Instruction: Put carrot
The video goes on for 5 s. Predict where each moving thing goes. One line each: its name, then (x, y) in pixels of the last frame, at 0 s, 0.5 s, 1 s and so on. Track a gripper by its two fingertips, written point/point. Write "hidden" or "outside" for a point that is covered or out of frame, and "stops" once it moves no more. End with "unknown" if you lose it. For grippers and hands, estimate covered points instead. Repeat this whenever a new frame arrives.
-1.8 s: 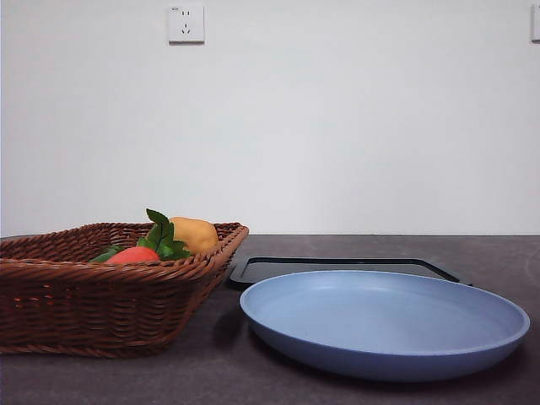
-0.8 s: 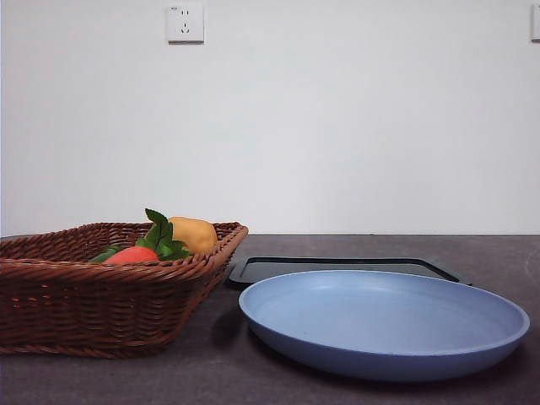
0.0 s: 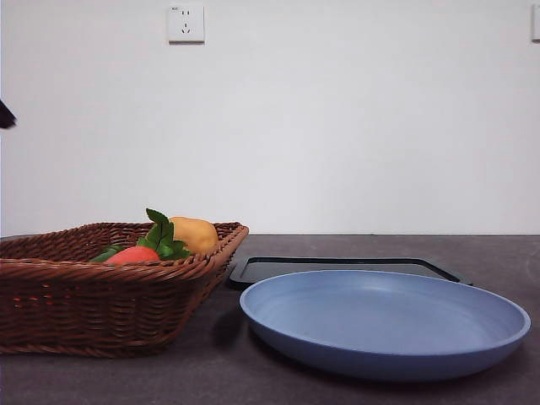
toy carrot with green leaves: (125, 262) (125, 262) (125, 262) (125, 262) (125, 262) (127, 254) (216, 107) (329, 116) (382, 193) (397, 226) (367, 241)
blue plate: (385, 324) (385, 324) (386, 322) (417, 270) (442, 228) (444, 225) (433, 218) (421, 219) (421, 229) (413, 248) (374, 253)
left gripper: (15, 124)/(0, 152) (73, 125)/(49, 153) (76, 126)/(47, 156) (105, 186)/(72, 200) (130, 251)/(95, 249) (133, 274)/(106, 264) (228, 111)/(205, 115) (348, 117)/(316, 120) (381, 157)/(341, 167) outside outside
right gripper: outside (509, 236)/(538, 245) (471, 310)/(528, 319) outside outside outside (538, 205)/(538, 216) (530, 207)/(538, 219) (533, 215)/(538, 227) (532, 235)/(538, 245) (466, 242)/(475, 251)

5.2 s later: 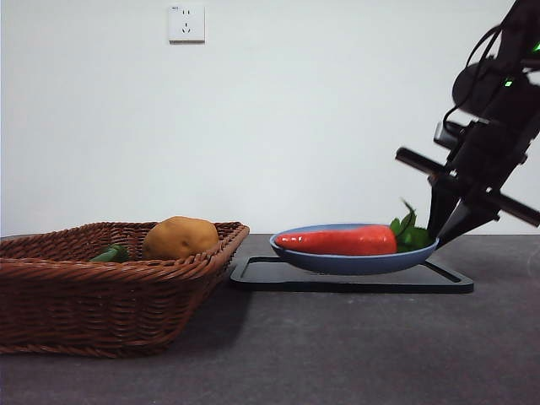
toy carrot with green leaves: (348, 240) (337, 249) (332, 249) stops
blue plate: (354, 250) (352, 263) stops
right gripper: (430, 240)/(436, 248) (421, 230)/(443, 244) (456, 139)/(463, 142) outside (507, 16)/(510, 22) (504, 23)/(507, 30) stops

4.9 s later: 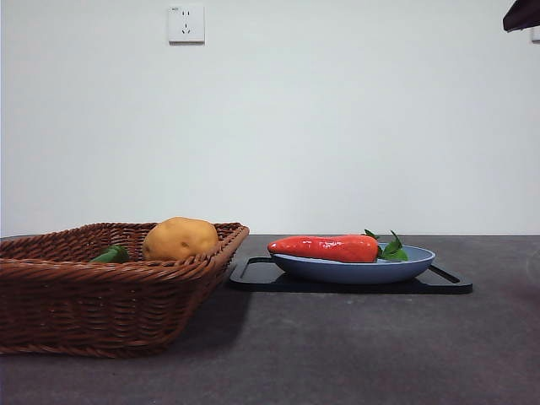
right gripper: (504, 24)/(507, 30) (504, 24)/(507, 30) (516, 24)/(520, 30) outside outside outside outside outside outside outside outside

